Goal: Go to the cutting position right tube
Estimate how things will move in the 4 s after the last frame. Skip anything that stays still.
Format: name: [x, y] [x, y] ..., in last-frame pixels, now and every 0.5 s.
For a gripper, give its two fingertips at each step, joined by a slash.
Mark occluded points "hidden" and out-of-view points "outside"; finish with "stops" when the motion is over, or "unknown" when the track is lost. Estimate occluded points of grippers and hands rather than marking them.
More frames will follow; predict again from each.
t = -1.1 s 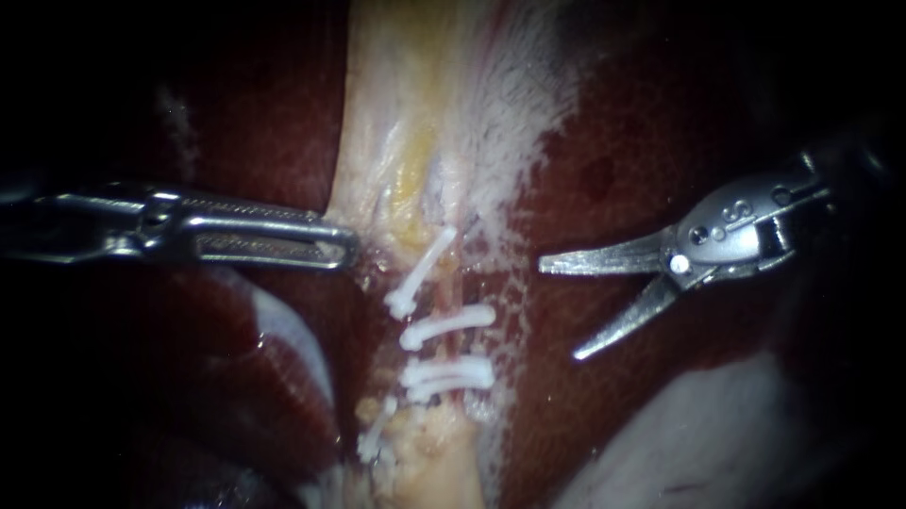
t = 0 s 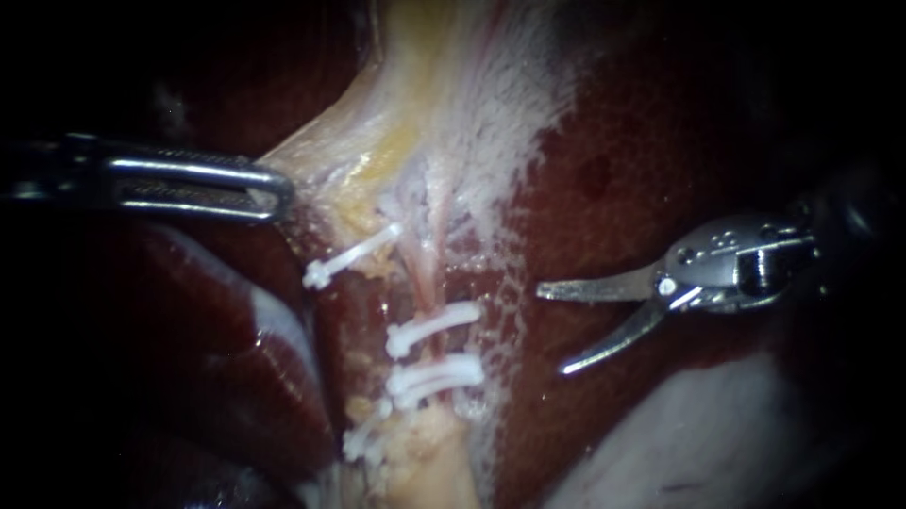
left gripper: [292, 187]/[285, 213] [285, 185]/[278, 212] [278, 184]/[272, 211] [272, 182]/[266, 209] [272, 182]/[266, 209] [273, 182]/[268, 209] [276, 184]/[270, 211] stops
right gripper: [538, 290]/[561, 372] [513, 300]/[530, 366] [488, 310]/[499, 360] [463, 320]/[469, 353] [447, 322]/[443, 353] [433, 329]/[422, 359] [422, 335]/[405, 363] [415, 336]/[392, 366] [418, 339]/[398, 370]

